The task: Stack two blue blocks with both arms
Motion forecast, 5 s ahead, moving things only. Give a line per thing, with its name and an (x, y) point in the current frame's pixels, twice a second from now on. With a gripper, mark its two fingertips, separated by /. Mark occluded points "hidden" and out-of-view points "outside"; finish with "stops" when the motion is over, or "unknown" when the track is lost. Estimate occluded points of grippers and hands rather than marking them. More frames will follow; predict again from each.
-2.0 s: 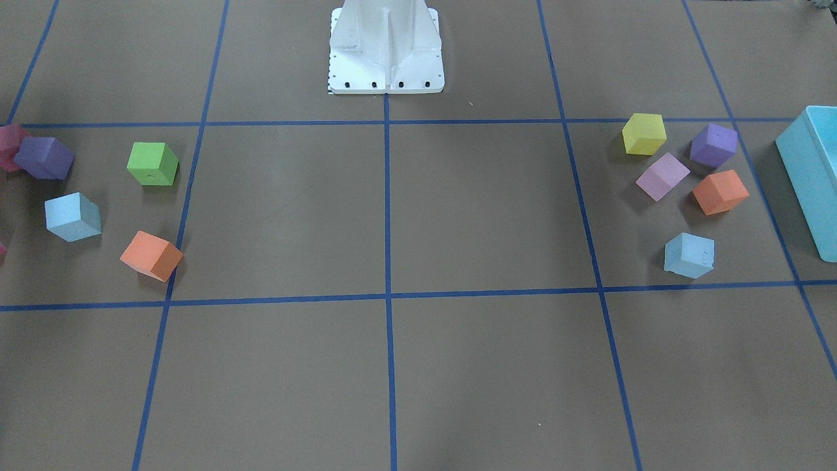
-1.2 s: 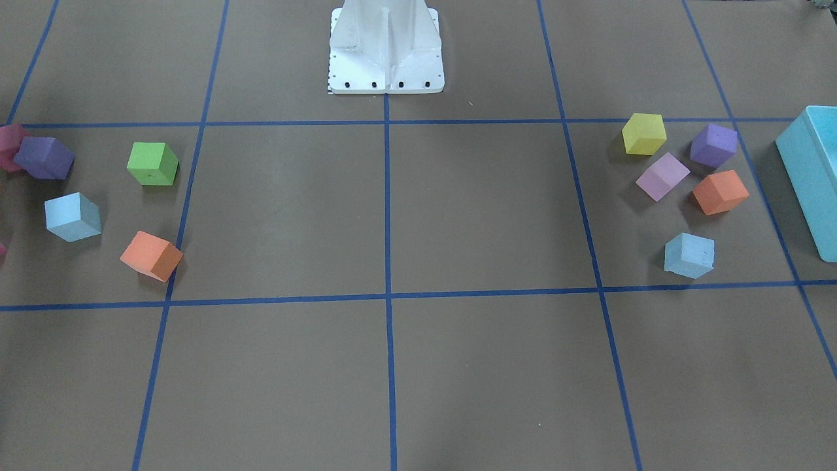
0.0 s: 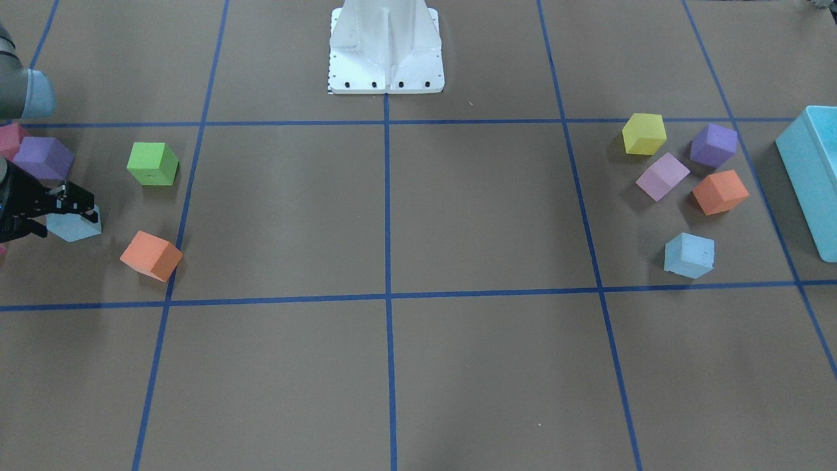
light blue block: (73, 217) (73, 217) (73, 217) (80, 215) (99, 210) (165, 194) (228, 183) (282, 185) (336, 187) (361, 190) (363, 193)
robot's left gripper: outside outside outside outside outside outside/(799, 222) (781, 253)/(731, 241) (723, 260)/(678, 249) (718, 265)/(672, 253) stops
robot's right gripper: (95, 221)/(48, 234) (97, 217)/(50, 230) (97, 219)/(50, 232) (97, 223)/(65, 231) (113, 215)/(82, 223) (169, 196)/(134, 203) (283, 183)/(250, 185) (344, 181)/(312, 180) (371, 195)/(342, 194) (377, 197)/(347, 195) (377, 202)/(348, 201)

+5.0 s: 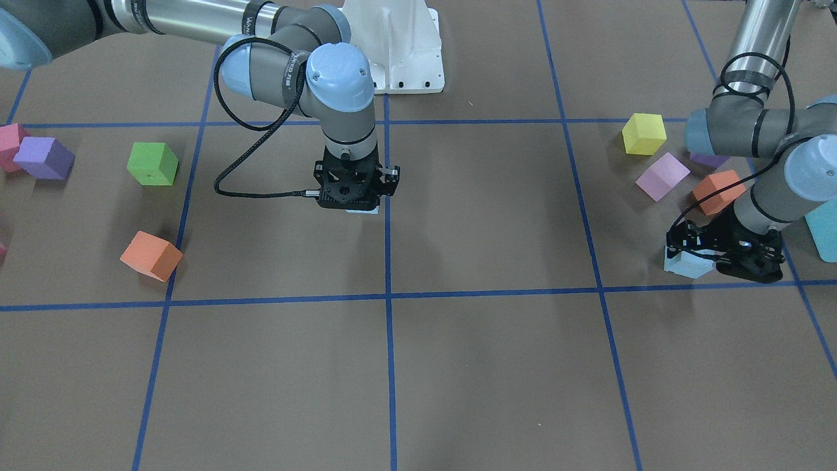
light blue block: (364, 194) (383, 206) (384, 211) stops
light blue block: (689, 255) (689, 255) (689, 255) (687, 255) (684, 256) (681, 256) (608, 235) (522, 209) (453, 194) (410, 193) (389, 200)
robot's left gripper: (716, 266)/(671, 255) (716, 266)/(670, 254) (716, 265)/(671, 254) (716, 265)/(671, 254) (706, 265)/(675, 257) (698, 265)/(671, 258) (664, 257)/(635, 250) (549, 212)/(518, 211) (452, 190)/(422, 191) (415, 201)/(387, 203) (405, 203)/(377, 204)
robot's right gripper: (378, 203)/(349, 201) (400, 215)/(372, 214) (398, 222)/(370, 220) (400, 223)/(370, 221) (408, 221)/(363, 218) (402, 224)/(355, 221) (284, 226)/(228, 226) (92, 260)/(23, 267) outside outside outside

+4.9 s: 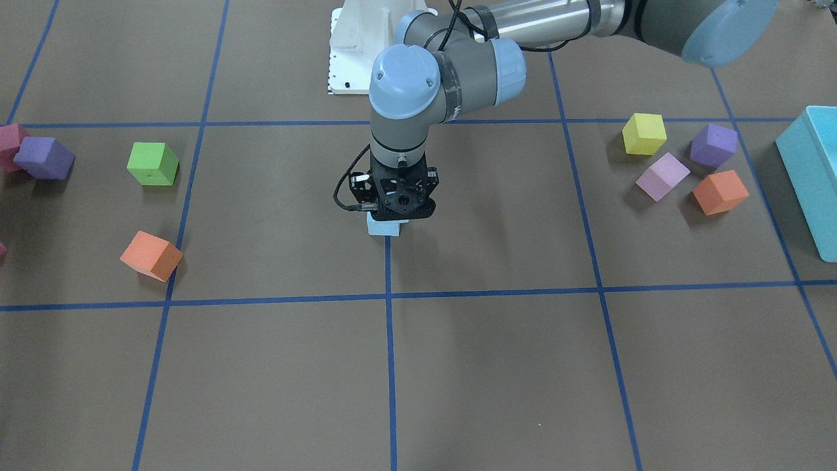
robot's left gripper: (406, 204)/(378, 205) (402, 201)/(374, 202) (409, 199)/(367, 200) (437, 207)/(386, 204) (609, 222)/(555, 213) (816, 204)/(759, 192) outside outside stops

